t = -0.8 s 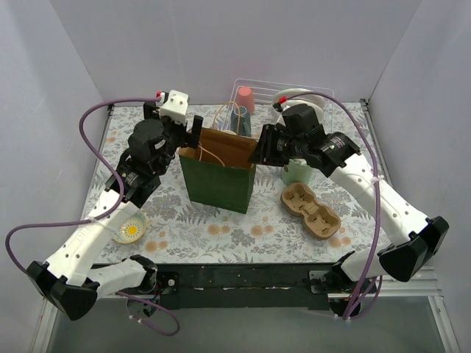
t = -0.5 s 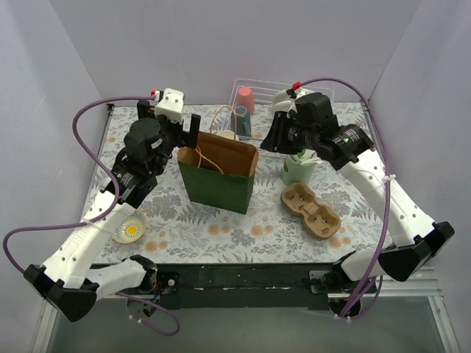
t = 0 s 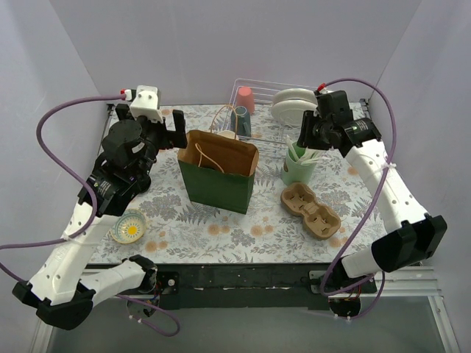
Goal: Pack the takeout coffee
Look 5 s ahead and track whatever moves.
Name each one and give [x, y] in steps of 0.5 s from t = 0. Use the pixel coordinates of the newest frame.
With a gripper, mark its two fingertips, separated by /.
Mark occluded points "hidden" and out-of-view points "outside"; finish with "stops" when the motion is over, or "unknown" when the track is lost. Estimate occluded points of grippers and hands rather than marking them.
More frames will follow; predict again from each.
white wrapped straw: [296, 156] [296, 156] [296, 156] [296, 156] [296, 155] [297, 134] [285, 99] [228, 124] [234, 172] [235, 179] [235, 179]
robot's left gripper: [149, 115]/[184, 119] [148, 134]/[182, 135] [147, 136]/[180, 136] [148, 138]/[181, 138] [146, 138]/[179, 138] [141, 134]/[175, 134] [140, 131]/[175, 130] [140, 131]/[175, 131] [137, 133]/[172, 132] [151, 130]/[183, 130] [161, 137]/[188, 136]
robot's right gripper: [298, 143]/[308, 144] [285, 134]/[291, 135] [281, 129]/[288, 129] [280, 133]/[286, 132] [282, 135]/[282, 135] [296, 108]/[296, 108] [309, 65]/[309, 65] [239, 89]/[239, 89] [230, 131]/[237, 130] [255, 137]/[281, 134] [271, 141]/[296, 141]

